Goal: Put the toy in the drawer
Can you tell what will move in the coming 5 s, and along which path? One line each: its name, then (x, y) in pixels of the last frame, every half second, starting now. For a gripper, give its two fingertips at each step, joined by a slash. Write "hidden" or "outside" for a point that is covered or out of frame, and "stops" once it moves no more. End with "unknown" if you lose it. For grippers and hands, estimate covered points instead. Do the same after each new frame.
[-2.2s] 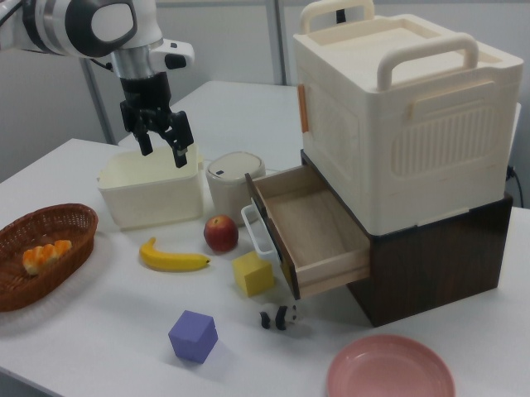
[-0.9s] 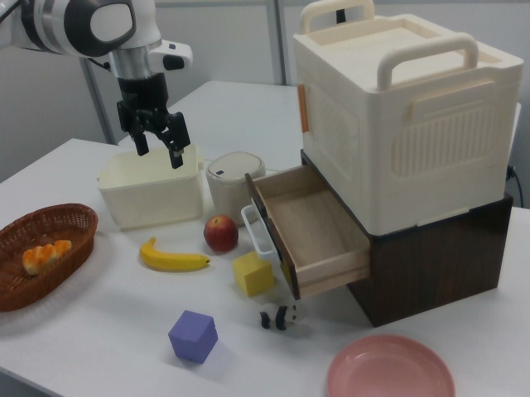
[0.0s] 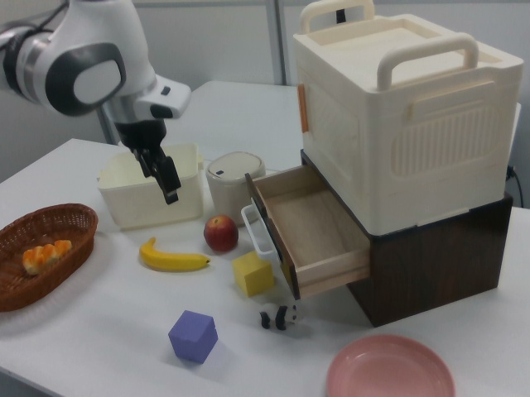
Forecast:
panda toy: (280, 315) (280, 315) (280, 315) (280, 315) (280, 315) (280, 315) (280, 315) (280, 315) (280, 315) (281, 315) (291, 313)
gripper: (173, 201)/(152, 177) (193, 229)/(185, 199) (217, 253)/(213, 220) (225, 276)/(220, 245) (244, 292)/(238, 266) (255, 307)/(250, 282) (262, 317)/(256, 291) (267, 316)/(261, 291) (272, 319)/(265, 295) (275, 326)/(268, 301) (279, 315)/(275, 305)

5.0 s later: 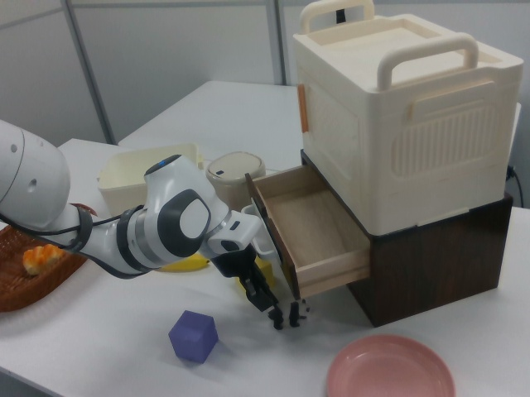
panda toy: (291, 313) (294, 310) (296, 309) (296, 309) (296, 309) (296, 309) (296, 309) (296, 309) (295, 309) (286, 303) (263, 284)
gripper: (278, 316)/(275, 306) (280, 308)/(278, 304) (281, 317)/(276, 305) (282, 320)/(271, 298) (287, 319)/(276, 297) (290, 321)/(278, 300) (293, 323)/(280, 303) (295, 321)/(288, 310) (297, 319)/(291, 311) (291, 317)/(284, 309) (268, 299)/(261, 292)

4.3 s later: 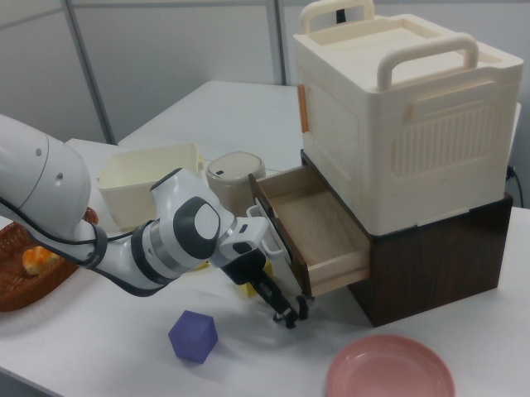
panda toy: (294, 309) (271, 290) (247, 271) (228, 244) (220, 202) (216, 164) (247, 160) (274, 175) (295, 197) (303, 207) (307, 217)
yellow cube: (253, 275) (247, 271) (239, 266) (223, 256) stops
gripper: (295, 319)/(289, 310) (276, 306)/(269, 298) (250, 280)/(243, 274) (231, 253)/(222, 248) (220, 216)/(211, 211) (216, 172)/(208, 165) (247, 164)/(238, 156) (282, 186)/(272, 178) (300, 206)/(290, 198) (308, 217)/(298, 209) (315, 234)/(305, 226)

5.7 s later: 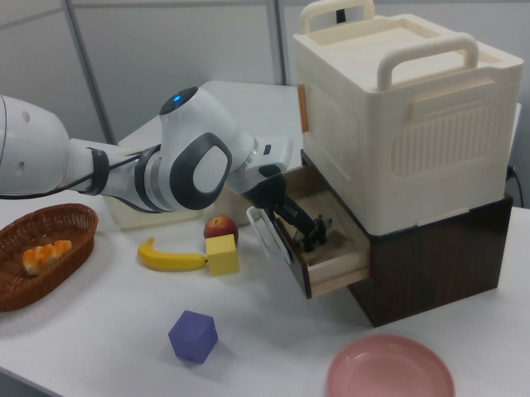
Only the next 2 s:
gripper: (317, 237)/(302, 225) (318, 233)/(294, 216) (299, 193)/(278, 175) (219, 168)/(198, 153) (176, 154)/(148, 142)

